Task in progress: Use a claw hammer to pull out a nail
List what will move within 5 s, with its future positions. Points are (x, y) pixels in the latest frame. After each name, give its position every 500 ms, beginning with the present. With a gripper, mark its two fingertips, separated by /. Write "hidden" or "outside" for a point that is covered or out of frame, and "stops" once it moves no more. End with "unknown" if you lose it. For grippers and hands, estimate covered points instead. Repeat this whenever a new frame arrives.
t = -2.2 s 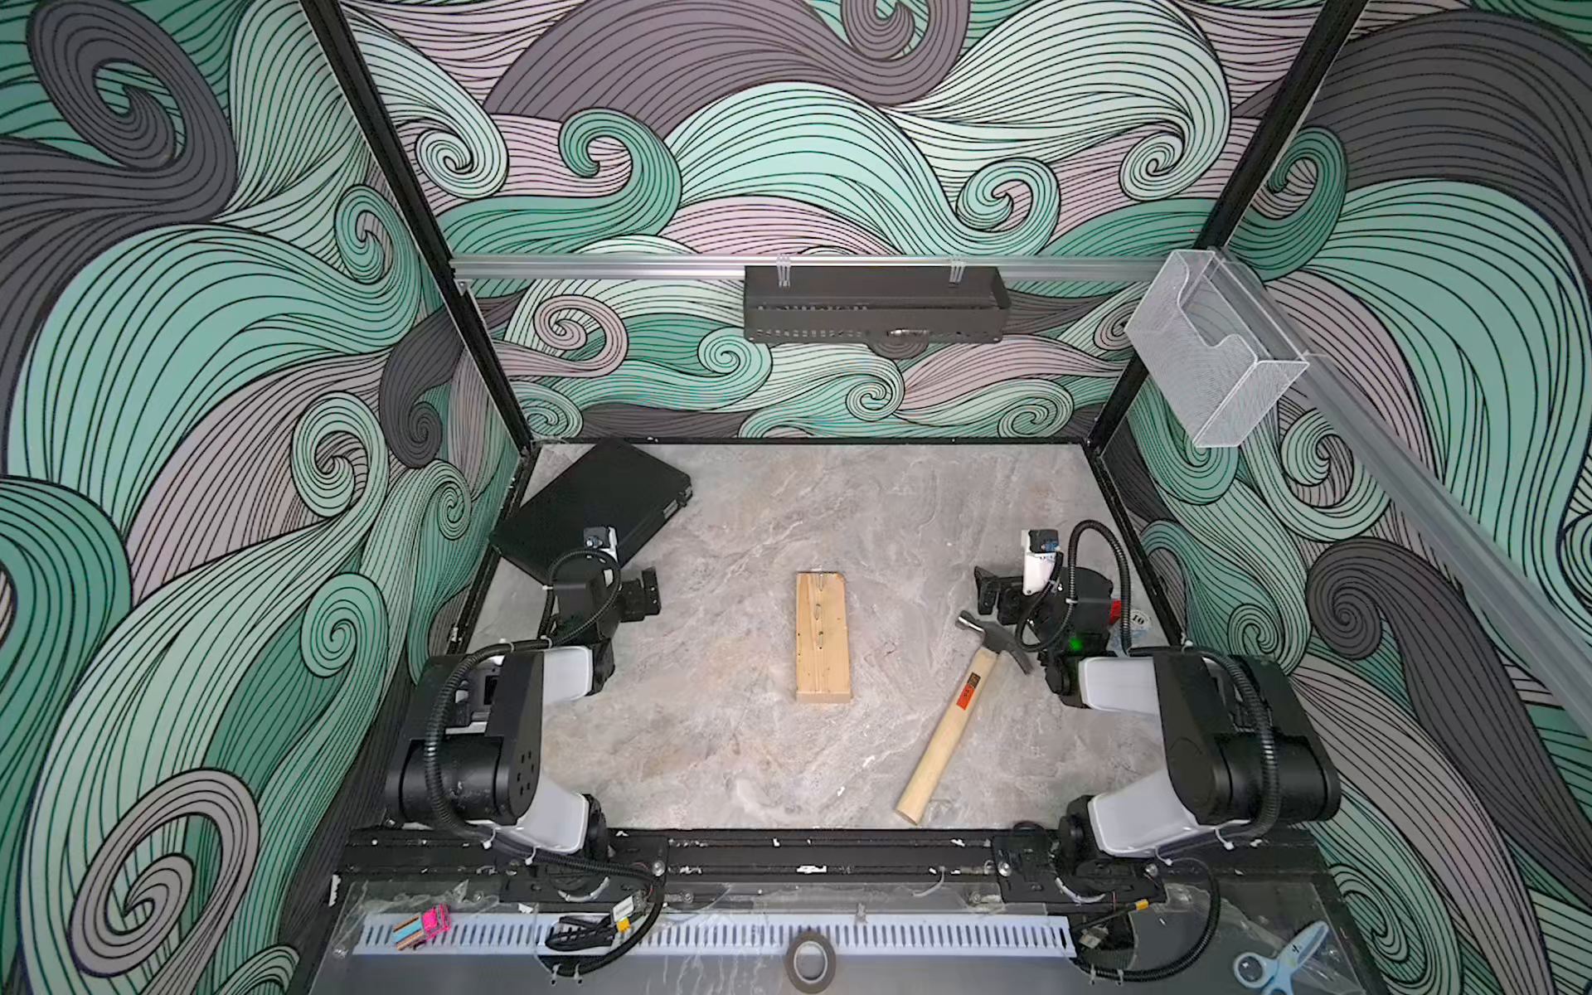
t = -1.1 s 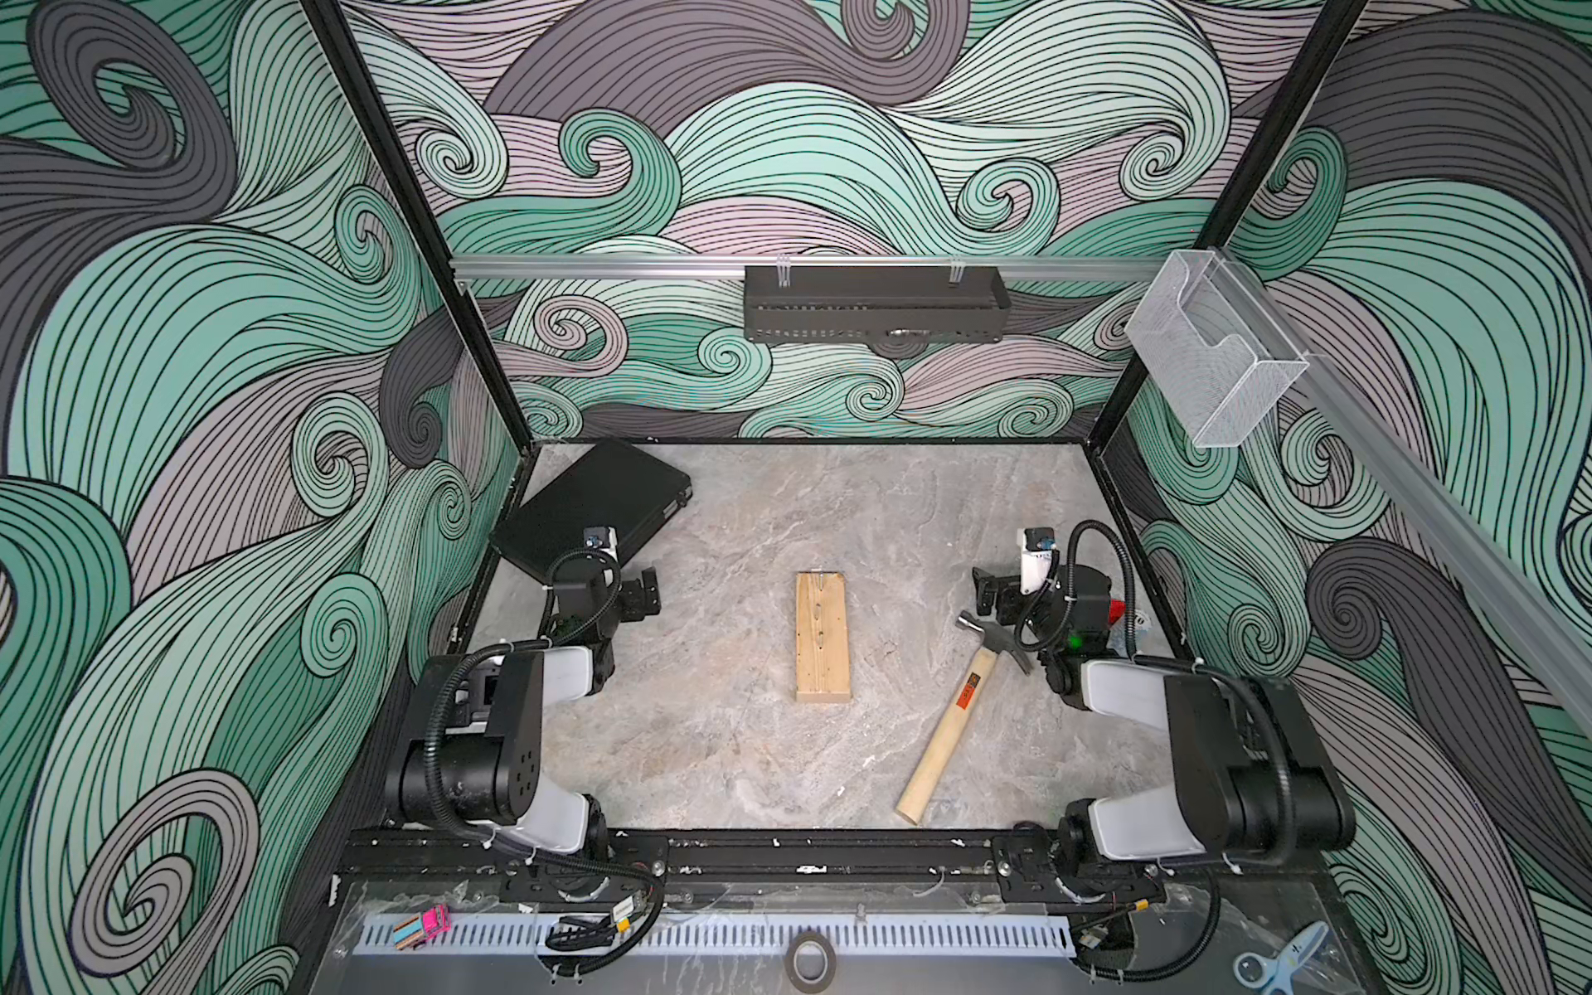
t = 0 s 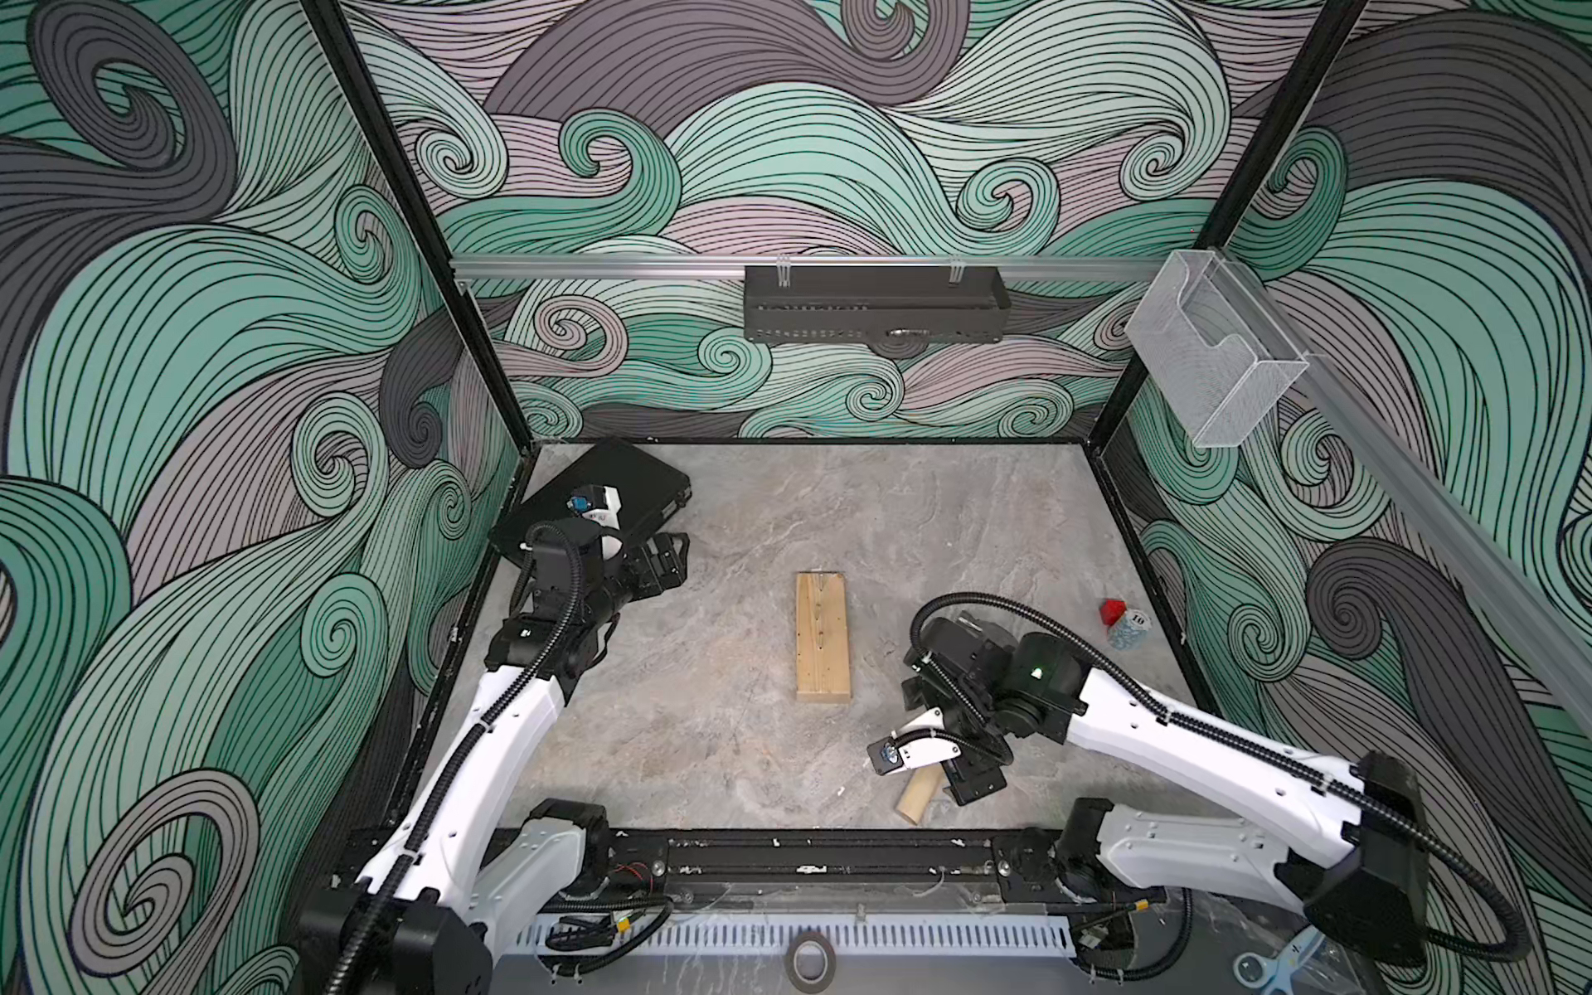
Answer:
claw hammer with wooden handle: (958, 711) (955, 710) (949, 705) (940, 697) (936, 702) (938, 714) (936, 664) (925, 630) stops
robot's left gripper: (630, 553)/(683, 538) (631, 567)/(684, 553) (630, 571)/(684, 558) (630, 572)/(684, 559) (631, 572)/(685, 559) (641, 570)/(694, 559) (696, 557)/(741, 564) (798, 600)/(824, 621) (873, 601)/(889, 624) (910, 599)/(922, 621) (926, 607)/(931, 617)
robot's right gripper: (947, 788)/(912, 712) (956, 803)/(919, 740) (923, 781)/(903, 738) (901, 738)/(894, 705) (882, 734)/(876, 711) (887, 727)/(881, 704) (897, 643)/(901, 623) (907, 602)/(916, 584) (919, 590)/(932, 577) stops

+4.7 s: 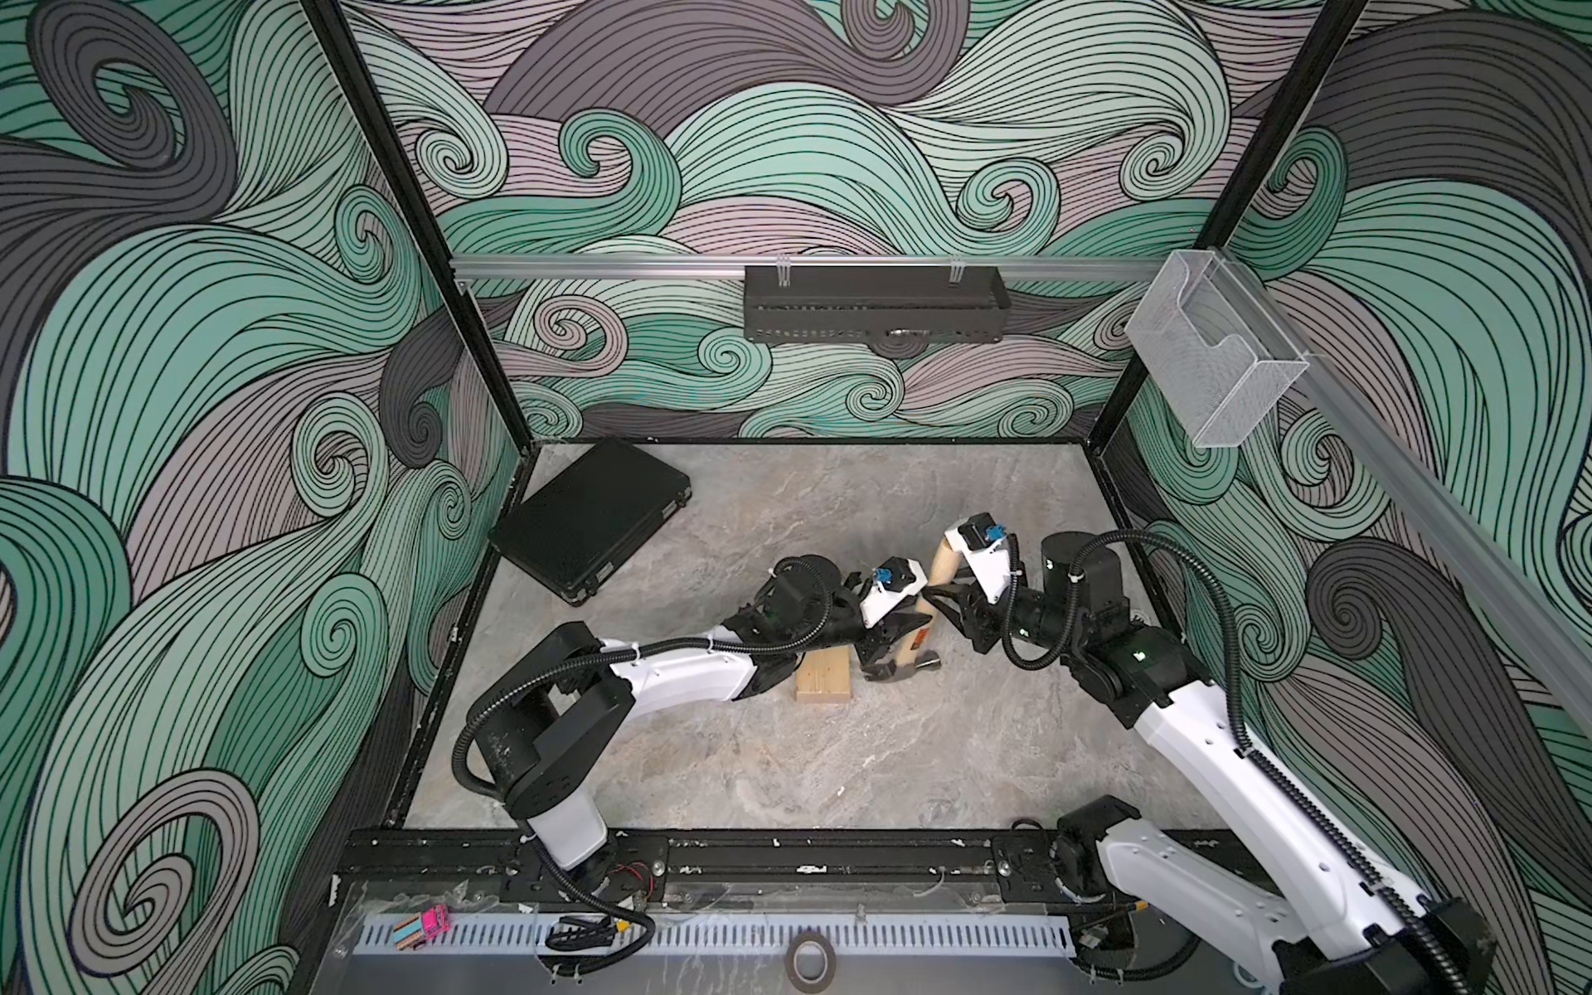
claw hammer with wooden handle: (925, 617) (930, 624) (927, 634) (924, 643) (926, 651) (936, 661) (945, 662) (945, 636) stops
robot's left gripper: (923, 602)/(930, 619) (933, 615)/(936, 626) (926, 621)/(929, 631) (921, 633)/(923, 643) (920, 636)/(922, 647) (875, 541)/(906, 599) (733, 595)/(762, 613) (743, 652)/(758, 666) (768, 667)/(782, 684) (805, 659)/(819, 675) (823, 633)/(840, 650)
robot's right gripper: (924, 591)/(936, 579) (919, 593)/(944, 569) (922, 623)/(937, 583) (920, 623)/(922, 594) (921, 619)/(922, 601) (928, 629)/(929, 611) (940, 609)/(945, 594) (945, 572)/(954, 561) (949, 558)/(960, 548) (956, 551)/(968, 542) (943, 561)/(955, 552)

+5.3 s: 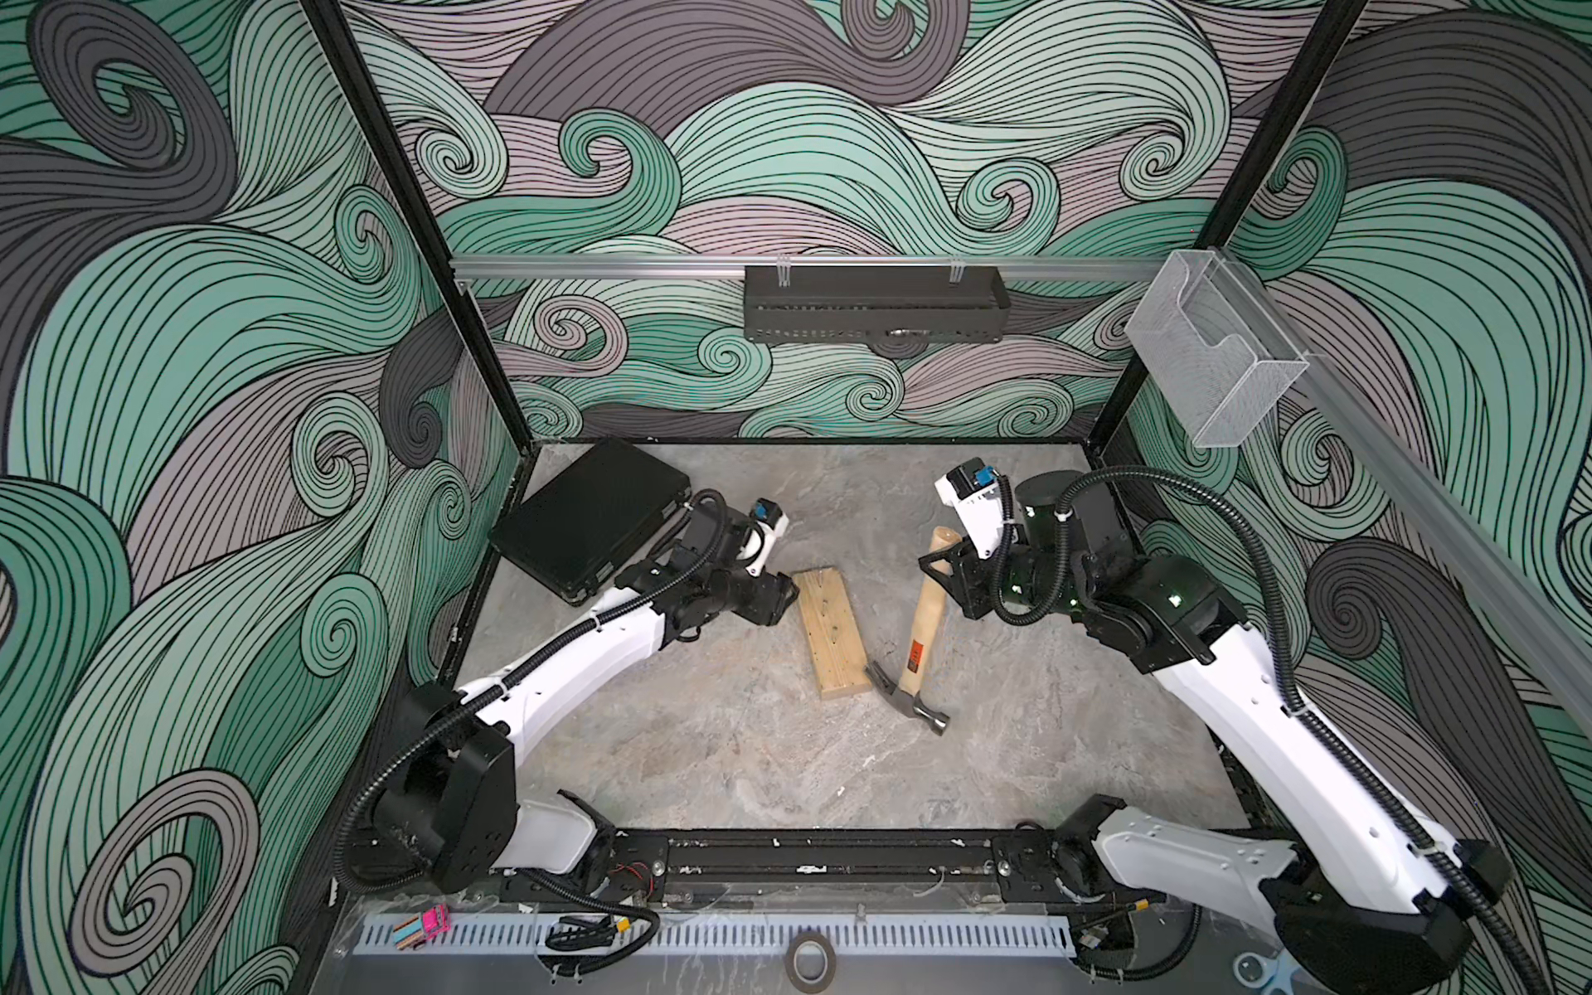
claw hammer with wooden handle: (923, 637) (893, 623) (873, 614) (878, 603) (887, 597) (888, 598) (885, 603) (883, 608) (883, 613) stops
robot's left gripper: (763, 578)/(797, 594) (728, 570)/(771, 570) (728, 574)/(771, 574) (719, 579)/(763, 578) (719, 587)/(762, 584) (744, 578)/(784, 572) (753, 588)/(792, 582) (745, 600)/(784, 594) stops
robot's right gripper: (922, 562)/(936, 554) (899, 541)/(914, 536) (879, 528)/(895, 524) (879, 521)/(896, 515) (887, 523)/(902, 515) (888, 527)/(902, 519) (882, 547)/(896, 537) (880, 562)/(894, 550) (885, 570)/(898, 559) (886, 573)/(900, 561) (896, 585)/(910, 573)

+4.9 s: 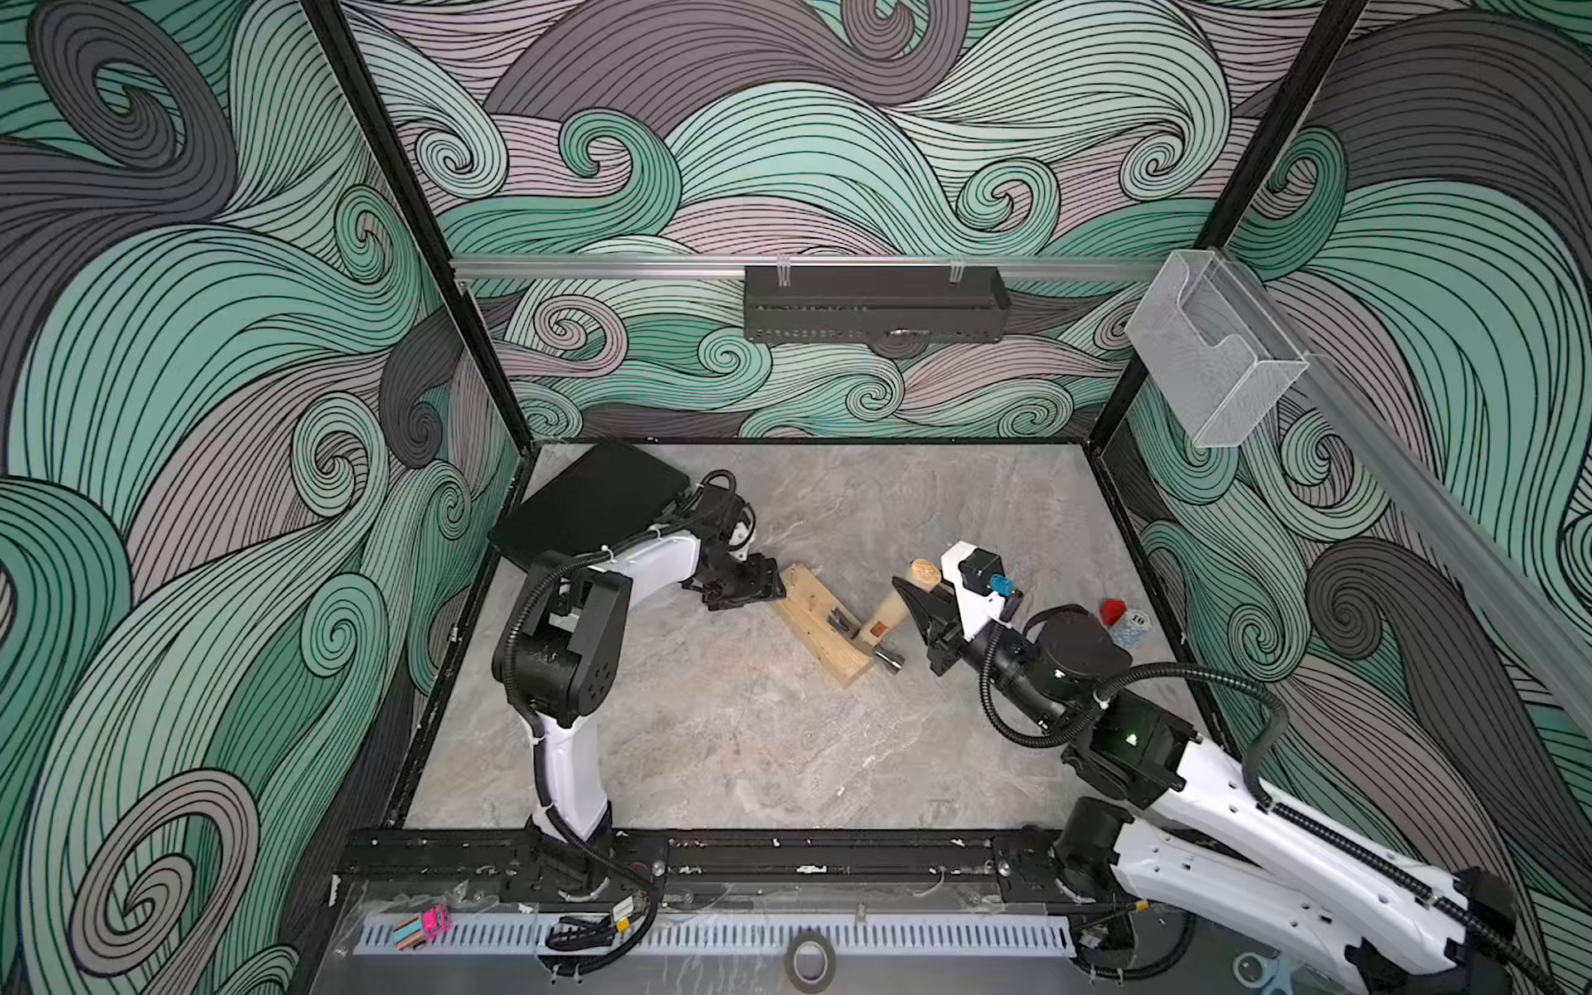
small metal nail: (833, 614) (836, 614) (837, 614) (838, 614) (838, 623) (836, 640) (838, 640) (848, 631) (847, 635) (835, 639) (828, 651)
robot's left gripper: (745, 604)/(782, 597) (745, 607)/(781, 599) (745, 608)/(781, 600) (745, 608)/(781, 601) (742, 612)/(779, 604) (748, 617)/(785, 611) (754, 606)/(790, 602) (767, 590)/(800, 597) (805, 625)/(821, 653) (820, 645)/(828, 667) (819, 647)/(827, 666)
robot's right gripper: (892, 581)/(906, 569) (900, 592)/(913, 580) (907, 599)/(920, 587) (922, 610)/(935, 598) (917, 604)/(931, 592) (901, 596)/(915, 583) (891, 580)/(904, 566) (901, 547)/(916, 534) (894, 528)/(910, 516) (883, 521)/(898, 509) (877, 525)/(892, 513)

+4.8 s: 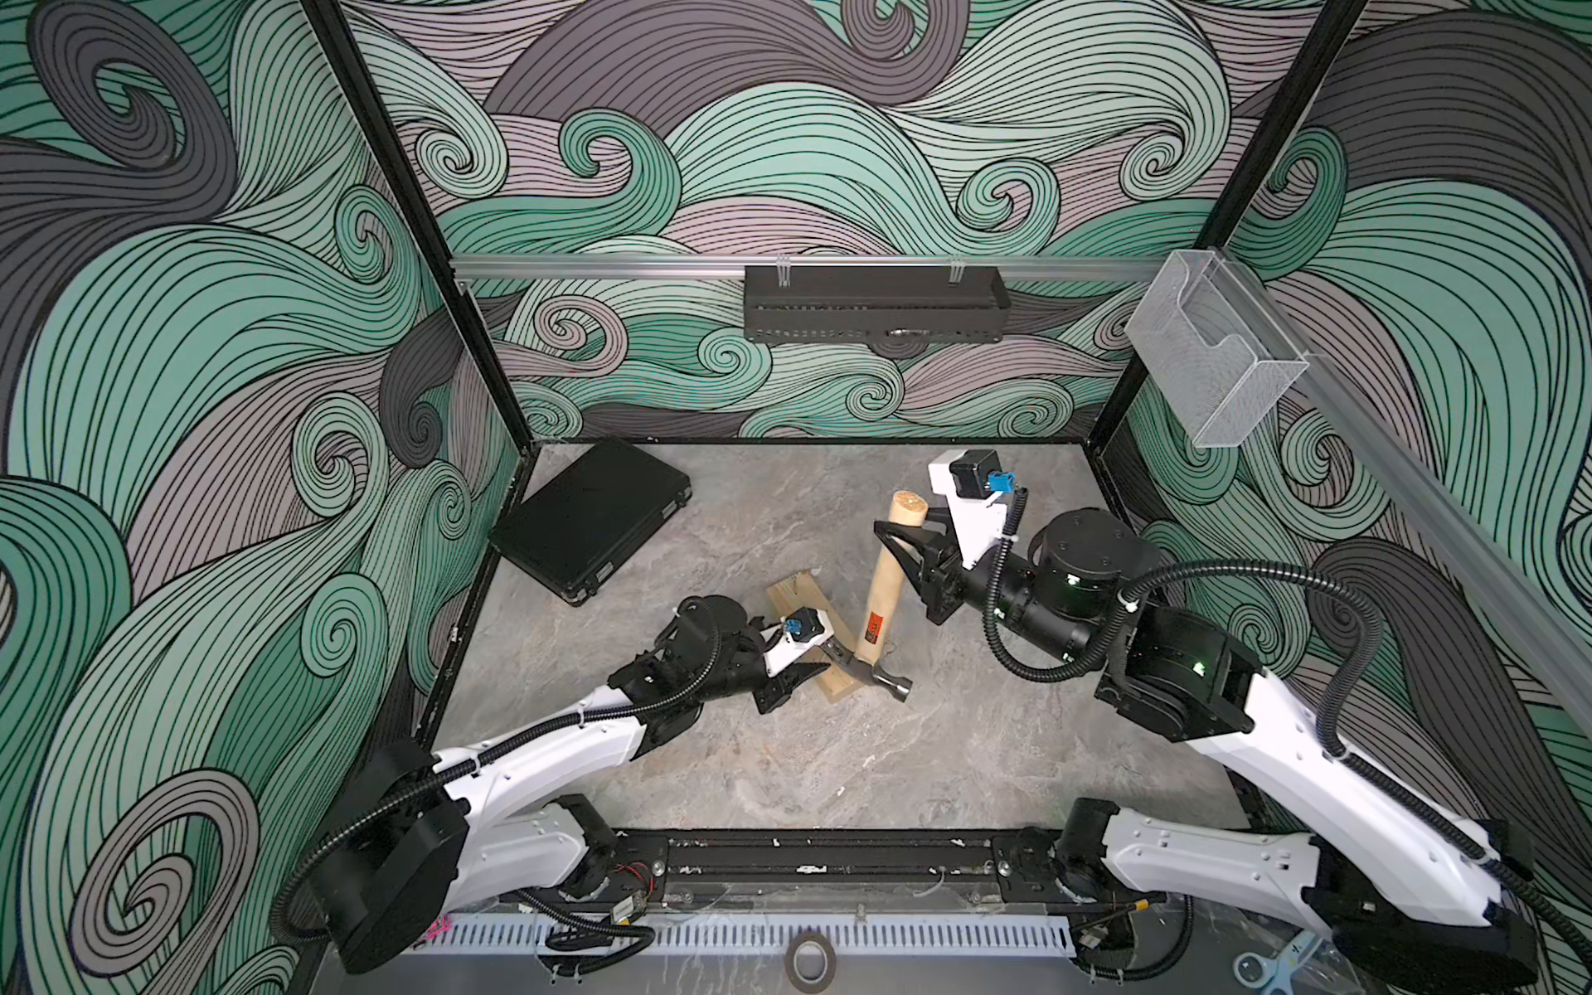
claw hammer with wooden handle: (881, 599) (879, 598) (880, 601) (875, 608) (873, 611) (875, 624) (876, 631) (876, 632) (871, 634) (864, 631) (841, 611)
small metal nail: (828, 649) (827, 655) (826, 657) (822, 661) (805, 668) hidden hidden hidden hidden (714, 639) (714, 639)
robot's left gripper: (818, 644)/(827, 665) (820, 655)/(825, 666) (822, 660)/(822, 660) (819, 658)/(820, 659) (814, 653)/(814, 654) (777, 599)/(777, 600) (725, 605)/(725, 605) (715, 624)/(716, 624) (713, 638)/(714, 638) (710, 642)/(715, 641) (700, 626)/(717, 624)
robot's right gripper: (877, 524)/(892, 513) (876, 521)/(891, 510) (878, 523)/(892, 512) (869, 534)/(883, 522) (865, 541)/(879, 529) (868, 549)/(882, 537) (868, 559)/(881, 547) (864, 560)/(878, 548) (860, 561)/(873, 549) (848, 561)/(862, 549) (820, 533)/(834, 523)

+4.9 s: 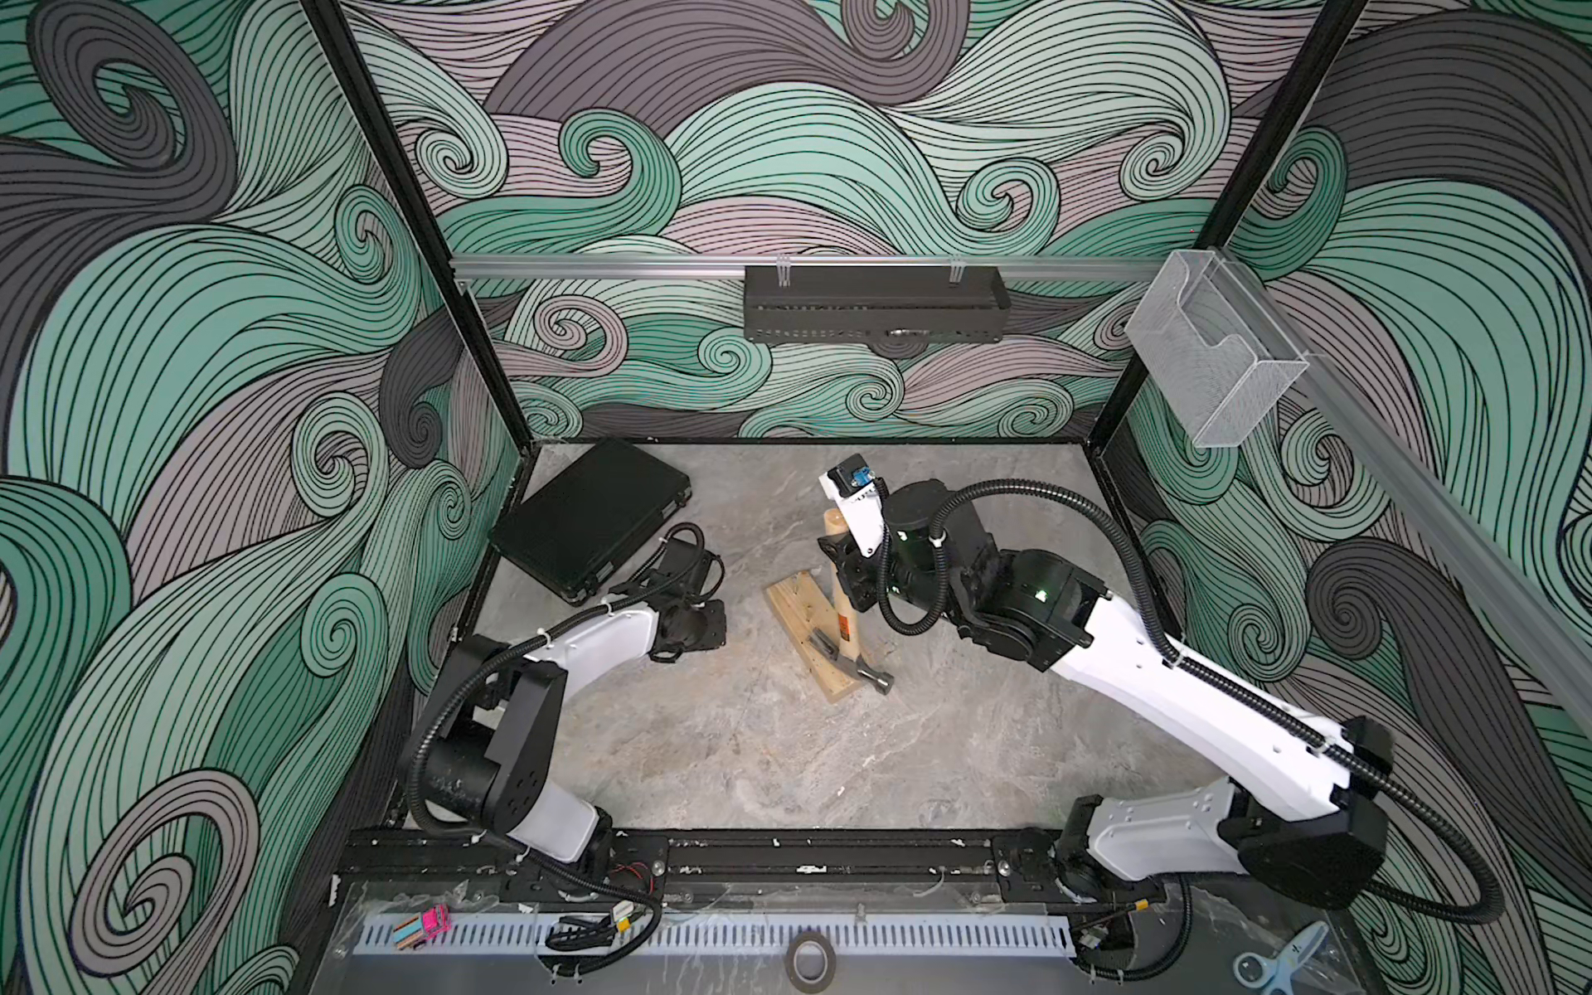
claw hammer with wooden handle: (843, 614) (833, 597) (842, 598) (844, 598) (825, 592) (815, 590) (811, 595) (813, 601) stops
robot's left gripper: (701, 633)/(716, 631) (702, 610)/(720, 608) (704, 611)/(722, 609) (705, 612)/(722, 610) (705, 612)/(723, 610) (710, 621)/(734, 617) (714, 626)/(745, 619) stops
robot's right gripper: (823, 541)/(837, 530) (818, 523)/(834, 514) (828, 531)/(844, 523) (832, 518)/(848, 512) (813, 504)/(829, 498) (808, 512)/(824, 506) (806, 533)/(821, 524) (812, 543)/(826, 534) stops

